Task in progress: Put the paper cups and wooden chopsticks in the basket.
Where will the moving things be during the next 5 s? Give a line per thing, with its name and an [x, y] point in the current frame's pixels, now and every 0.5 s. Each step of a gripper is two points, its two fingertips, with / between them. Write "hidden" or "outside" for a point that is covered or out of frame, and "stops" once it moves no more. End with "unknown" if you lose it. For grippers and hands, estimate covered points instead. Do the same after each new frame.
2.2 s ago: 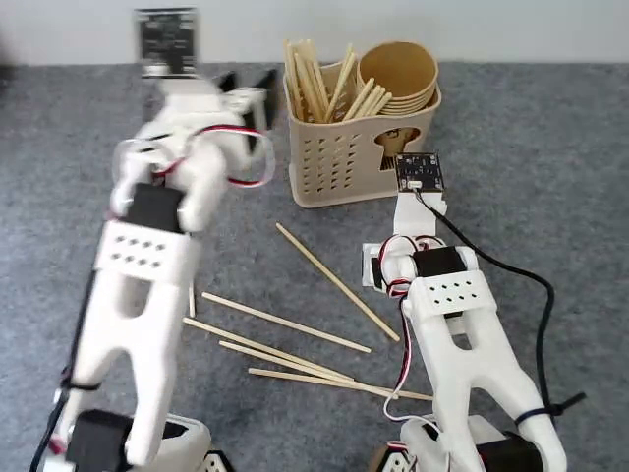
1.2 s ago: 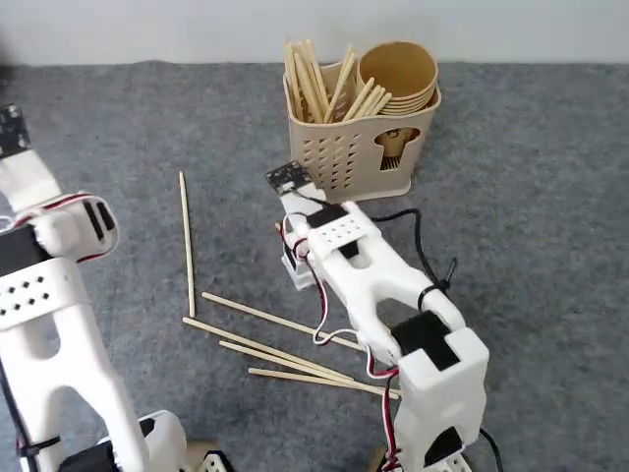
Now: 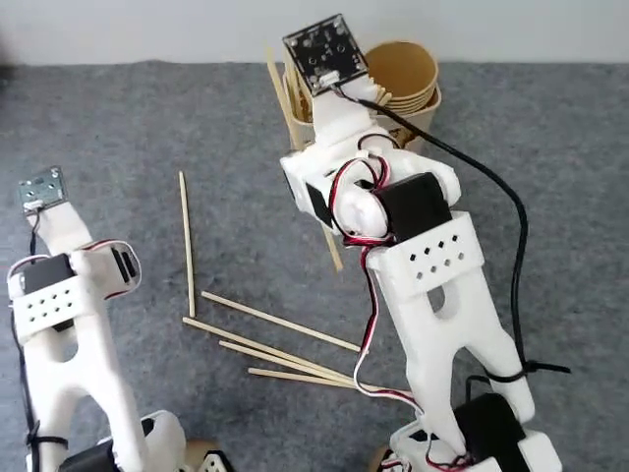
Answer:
wooden chopstick: [305, 161] [324, 95] [336, 81] [342, 99] [342, 104] [341, 109] stops
wooden chopstick: [268, 350] [268, 350] [268, 350] [268, 350] [268, 350] [268, 350] [272, 347] [278, 341] [284, 307] [301, 214] [324, 109]
wooden chopstick: [309, 370] [309, 370] [309, 370] [309, 370] [309, 370] [309, 370] [311, 369] [314, 369] [317, 341] [325, 248] [334, 133]
left gripper: [98, 267]/[128, 259] [117, 282]/[146, 275] [124, 287]/[153, 281] [121, 290]/[150, 283] [106, 302]/[134, 292] [91, 314]/[118, 301] [86, 321]/[113, 308] [90, 326]/[116, 313] [93, 330]/[119, 317] stops
right gripper: [300, 159]/[309, 156] [314, 63]/[325, 62] [324, 35]/[346, 34] [325, 72]/[357, 70] [296, 191]/[320, 182] [266, 309]/[283, 294] [259, 351]/[271, 336] [267, 340]/[275, 331] [280, 311]/[288, 305] [297, 214]/[308, 208] [304, 71]/[320, 67]

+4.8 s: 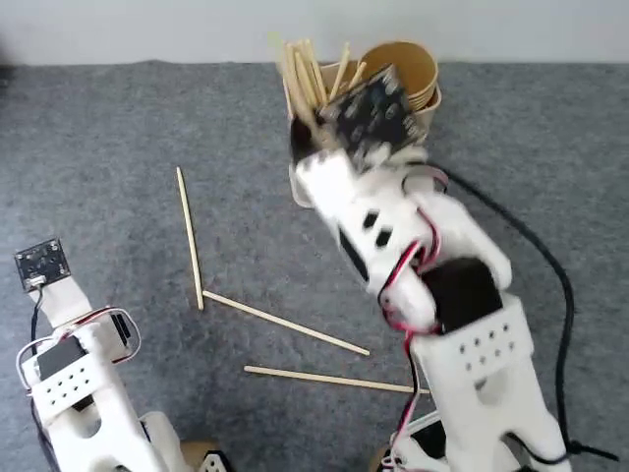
wooden chopstick: [286, 323] [286, 323] [286, 323] [286, 323] [286, 323] [288, 321] [300, 312] [307, 227] [313, 127] [322, 113] [330, 102]
wooden chopstick: [322, 144] [327, 57] [329, 91] [329, 99] stops
wooden chopstick: [335, 171] [331, 77] [334, 99] [335, 104] [335, 105] [335, 105] [335, 105] hidden hidden hidden [332, 108]
right gripper: [301, 118]/[316, 112] [309, 0]/[325, 0] [318, 40]/[351, 39] [293, 130]/[322, 124] [260, 233]/[280, 221] [238, 309]/[250, 293] [257, 278]/[265, 270] [266, 177]/[277, 172] [275, 67]/[293, 62] [302, 63]/[330, 56] [317, 97]/[351, 88]

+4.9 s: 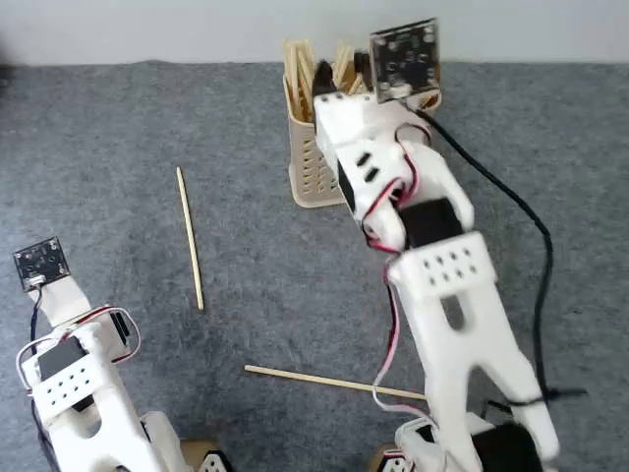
wooden chopstick: [190, 238] [190, 238] [190, 238] [190, 238] [190, 238] [190, 238] [190, 238] [190, 238] [187, 237] hidden [174, 216]
wooden chopstick: [337, 383] [337, 383] [337, 383] hidden hidden [344, 371] [351, 364] [357, 361] stops
left gripper: [95, 332]/[122, 320] [95, 332]/[122, 320] [95, 332]/[122, 320] [95, 332]/[122, 320] [93, 330]/[120, 318] [88, 326]/[116, 314] [108, 289]/[139, 281] [146, 222]/[174, 220] [167, 211]/[190, 210] [174, 207]/[185, 206] [165, 177]/[174, 176]
right gripper: [323, 60]/[360, 52] [292, 247]/[316, 232] [272, 358]/[287, 339] [270, 378]/[277, 365] [283, 359]/[289, 352] [302, 332]/[309, 327] [329, 314]/[337, 311] [339, 315]/[347, 312] stops

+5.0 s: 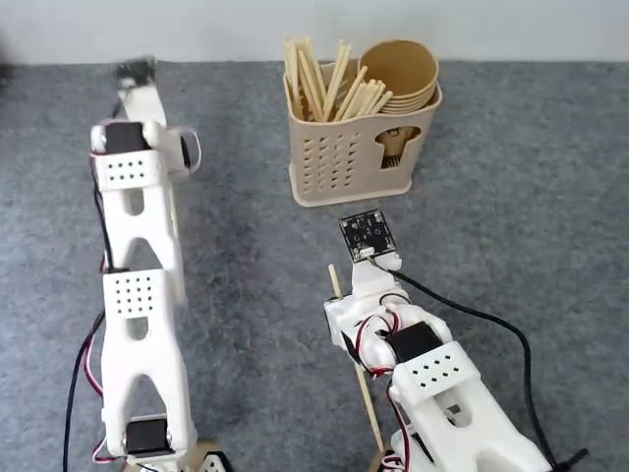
wooden chopstick: [174, 216] [179, 100] hidden hidden [316, 87] [332, 101] [338, 106] [338, 106] [338, 106] [338, 106] hidden
wooden chopstick: [358, 361] [358, 361] [359, 366] [359, 366] [359, 366] [359, 366] [359, 366] [353, 332] [342, 276] [332, 221] [331, 166]
left gripper: [165, 177]/[174, 176] [171, 75]/[180, 73] [228, 2]/[238, 0] [263, 13]/[276, 11] [298, 24]/[313, 22] [275, 29]/[305, 27] [219, 76]/[255, 74] [184, 145]/[218, 144] [175, 210]/[207, 209] [167, 274]/[197, 275] [165, 289]/[195, 290]
right gripper: [341, 315]/[349, 312] [341, 315]/[349, 312] [342, 319]/[350, 316] [342, 319]/[350, 316] [342, 319]/[350, 316] [342, 319]/[350, 316] [342, 319]/[350, 316] [336, 283]/[345, 280] [326, 225]/[336, 222] [316, 166]/[327, 163] [316, 107]/[329, 105]

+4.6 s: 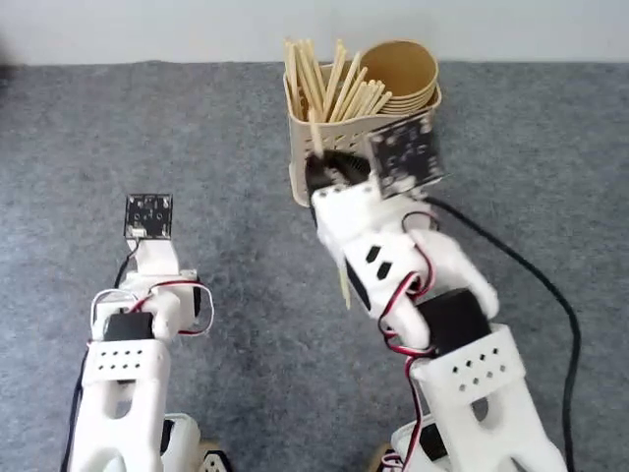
wooden chopstick: [330, 209] [331, 155] [333, 100] [333, 76] [333, 99] [333, 112] stops
left gripper: [165, 287]/[195, 288] [165, 289]/[195, 291] [165, 292]/[195, 293] [165, 293]/[195, 295] [165, 293]/[195, 295] [162, 285]/[189, 286] [156, 276]/[177, 274] [158, 282]/[175, 281] [165, 289]/[180, 289] [168, 300]/[183, 301] [169, 307]/[185, 308]
right gripper: [313, 154]/[325, 151] [316, 95]/[330, 93] [319, 36]/[334, 35] [321, 24]/[340, 23] [323, 84]/[347, 80] [338, 159]/[364, 152] [364, 242]/[387, 237] [385, 286]/[401, 284] [401, 301]/[413, 301] [396, 317]/[409, 317] [395, 325]/[408, 325]

